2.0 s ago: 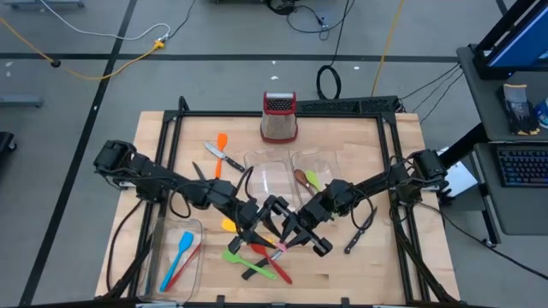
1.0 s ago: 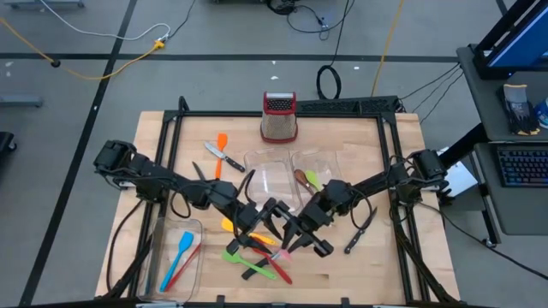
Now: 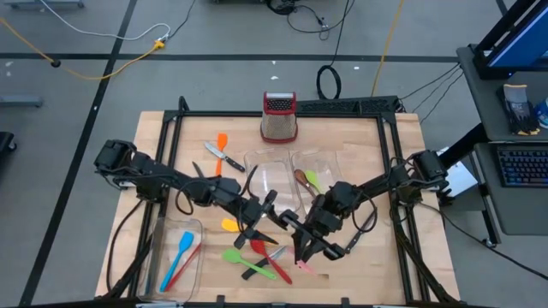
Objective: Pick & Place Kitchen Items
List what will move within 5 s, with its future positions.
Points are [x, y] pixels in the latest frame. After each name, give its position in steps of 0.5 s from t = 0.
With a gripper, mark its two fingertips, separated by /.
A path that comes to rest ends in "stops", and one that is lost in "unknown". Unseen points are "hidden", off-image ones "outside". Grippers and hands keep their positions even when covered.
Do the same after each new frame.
pink spatula: [297, 262] [294, 265] [299, 270] [306, 275] [309, 278] [322, 290] [333, 291] [329, 292] [317, 290] [301, 281] [301, 271]
robot's left gripper: [287, 231]/[278, 244] [297, 239]/[289, 252] [291, 253]/[282, 265] [297, 250]/[289, 263] [306, 245]/[300, 258] [297, 263]/[285, 276] [303, 257]/[293, 272] [298, 267]/[286, 280] [292, 272]/[281, 285] [291, 254]/[285, 270] [294, 250]/[288, 265]
robot's right gripper: [300, 265]/[298, 264] [295, 270]/[293, 269] [299, 276]/[297, 275] [307, 282]/[305, 281] [308, 284]/[307, 283] [324, 296]/[322, 295] [334, 296]/[332, 296] [339, 302]/[337, 302] [312, 297]/[310, 297] [295, 283]/[293, 282] [303, 277]/[302, 276]

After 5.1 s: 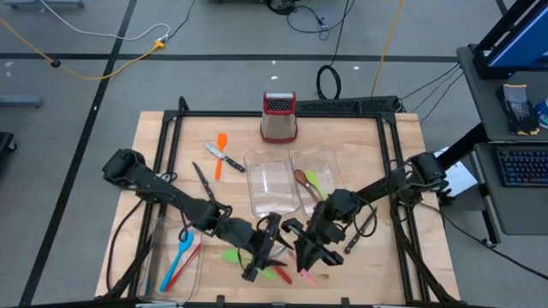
pink spatula: [302, 269] [305, 255] [303, 247] [301, 243] [302, 244] [309, 247] [299, 245] [283, 243] [275, 243] [277, 246] [281, 247]
robot's left gripper: [294, 249]/[288, 264] [296, 239]/[289, 253] [296, 234]/[288, 248] [292, 234]/[284, 247] [285, 232]/[277, 243] [276, 236]/[267, 248] [267, 245]/[257, 260] [271, 239]/[263, 254] [282, 239]/[275, 255] stops
robot's right gripper: [302, 275]/[301, 274] [304, 260]/[303, 259] [302, 250]/[300, 249] [300, 246]/[299, 245] [302, 247]/[300, 246] [311, 252]/[309, 252] [292, 240]/[291, 240] [280, 243]/[279, 242] [278, 243]/[276, 242] [281, 246]/[279, 245] [283, 248]/[281, 247]

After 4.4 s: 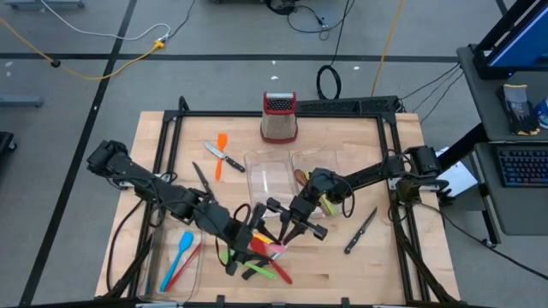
pink spatula: [277, 246] [280, 247] [284, 248] [286, 249] [283, 252] [277, 253] [263, 249] [248, 225] [225, 226] [197, 242] [176, 260]
robot's left gripper: [281, 245]/[273, 261] [284, 242]/[276, 258] [283, 245]/[276, 257] [284, 251]/[284, 251] [280, 256]/[280, 256] [274, 252]/[274, 252] [265, 249]/[265, 249] [247, 221]/[247, 221] [222, 203]/[222, 203] [197, 213]/[197, 213] [184, 232]/[184, 232]
robot's right gripper: [280, 245]/[279, 244] [283, 248]/[281, 247] [285, 249]/[283, 249] [289, 250]/[287, 249] [286, 248]/[284, 247] [279, 247]/[274, 244] [270, 233]/[264, 228] [264, 229]/[259, 223] [267, 229]/[262, 222] [280, 227]/[275, 221] [304, 223]/[300, 217]

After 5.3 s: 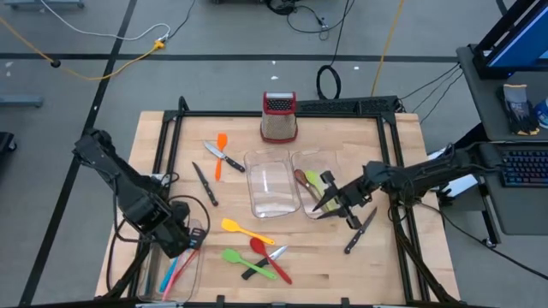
robot's left gripper: [184, 241]/[184, 241] [189, 242]/[189, 242] [190, 240]/[190, 240] [192, 242]/[192, 243] [186, 248]/[194, 252] [215, 227]/[219, 233] [245, 245]/[245, 255] [246, 254]/[246, 263] stops

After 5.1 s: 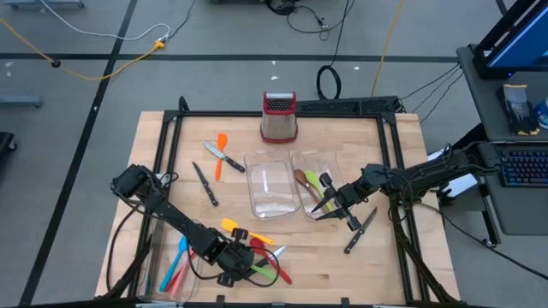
green silicone spoon: [248, 264] [245, 255] [251, 243] [259, 234] [255, 231] [251, 232] [249, 236] stops
robot's left gripper: [245, 256]/[243, 263] [237, 252]/[236, 253] [242, 247]/[242, 248] [256, 241]/[257, 242] [254, 237]/[255, 237] [249, 237]/[249, 237] [247, 239]/[247, 240] [245, 244]/[246, 245] [249, 238]/[249, 239] stops
robot's right gripper: [315, 219]/[311, 213] [315, 219]/[311, 213] [316, 221]/[312, 215] [313, 230]/[311, 224] [290, 228]/[290, 221] [276, 223]/[277, 214] [266, 217]/[266, 209] [265, 216]/[264, 206] [263, 220]/[262, 209] [261, 215]/[260, 208] [263, 220]/[263, 219]

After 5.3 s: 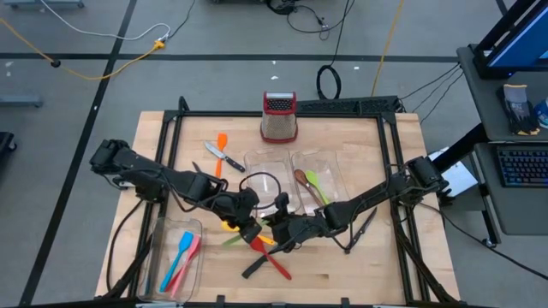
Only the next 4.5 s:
green silicone spoon: [246, 234] [248, 241] [247, 251] [246, 225] [245, 211] [245, 213] [245, 217] [243, 210] [236, 200] [227, 189]
robot's left gripper: [255, 227]/[258, 231] [259, 211]/[262, 221] [239, 187]/[240, 200] [221, 182]/[222, 198] [236, 201]/[235, 219] [252, 204]/[251, 222] [258, 200]/[256, 219] [257, 212]/[257, 214] [252, 205]/[252, 206] [236, 202]/[236, 202]
robot's right gripper: [263, 219]/[263, 218] [263, 232]/[263, 230] [260, 238]/[259, 237] [248, 230]/[248, 228] [246, 216]/[245, 215] [246, 219]/[245, 218] [246, 222]/[245, 220] [245, 219]/[244, 217] [246, 220]/[244, 210] [254, 223]/[252, 210]

